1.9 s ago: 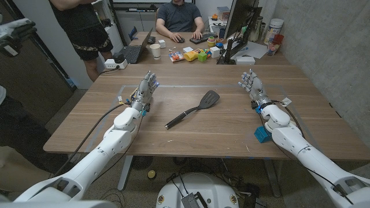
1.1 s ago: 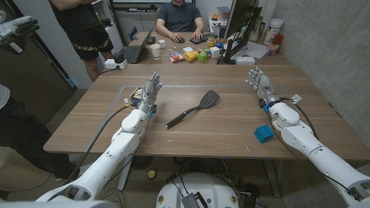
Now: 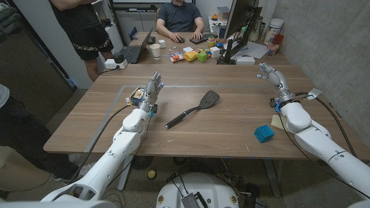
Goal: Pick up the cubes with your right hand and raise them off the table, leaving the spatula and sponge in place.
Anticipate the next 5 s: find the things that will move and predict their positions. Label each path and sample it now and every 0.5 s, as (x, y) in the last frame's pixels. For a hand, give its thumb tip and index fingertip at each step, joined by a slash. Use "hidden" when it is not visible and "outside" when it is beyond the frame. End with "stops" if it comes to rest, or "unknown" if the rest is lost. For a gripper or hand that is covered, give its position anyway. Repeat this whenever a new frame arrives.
left robot hand: (153, 79)/(156, 72) (154, 78)/(157, 71) (155, 77)/(158, 71) (156, 77)/(160, 70) (158, 76)/(162, 69) (159, 75)/(163, 68) stops
right robot hand: (257, 76)/(260, 65) (265, 71)/(267, 58) (279, 66)/(280, 52) (298, 54)/(299, 47) (310, 50)/(313, 44) (316, 53)/(320, 45) (313, 61)/(321, 49) (302, 68)/(313, 53) (293, 76)/(301, 60) (283, 86)/(288, 69) (276, 95)/(277, 77)

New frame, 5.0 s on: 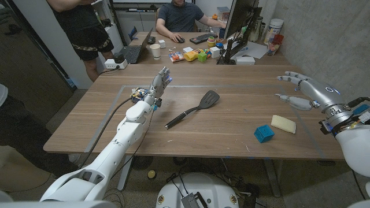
right robot hand: (276, 95)/(277, 77) (271, 102)/(271, 86) (268, 109)/(268, 94) (266, 116)/(265, 102) (263, 123)/(261, 109) (261, 129)/(259, 115) (260, 134)/(258, 118) (261, 136)/(256, 122) (262, 136)/(258, 124) (264, 135)/(260, 126) (266, 133)/(262, 124)

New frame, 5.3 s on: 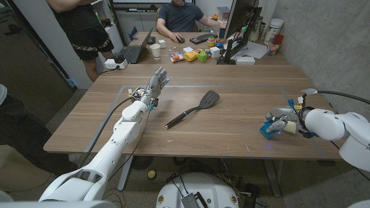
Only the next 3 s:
blue cube: (269, 129) (273, 122) (276, 115) (280, 107) (285, 100) (290, 93) (296, 84)
right robot hand: (267, 131)/(264, 122) (270, 124)/(268, 115) (273, 117)/(271, 107) (277, 109)/(276, 99) (281, 102)/(281, 92) (286, 94)/(286, 86) (292, 87)/(291, 77)

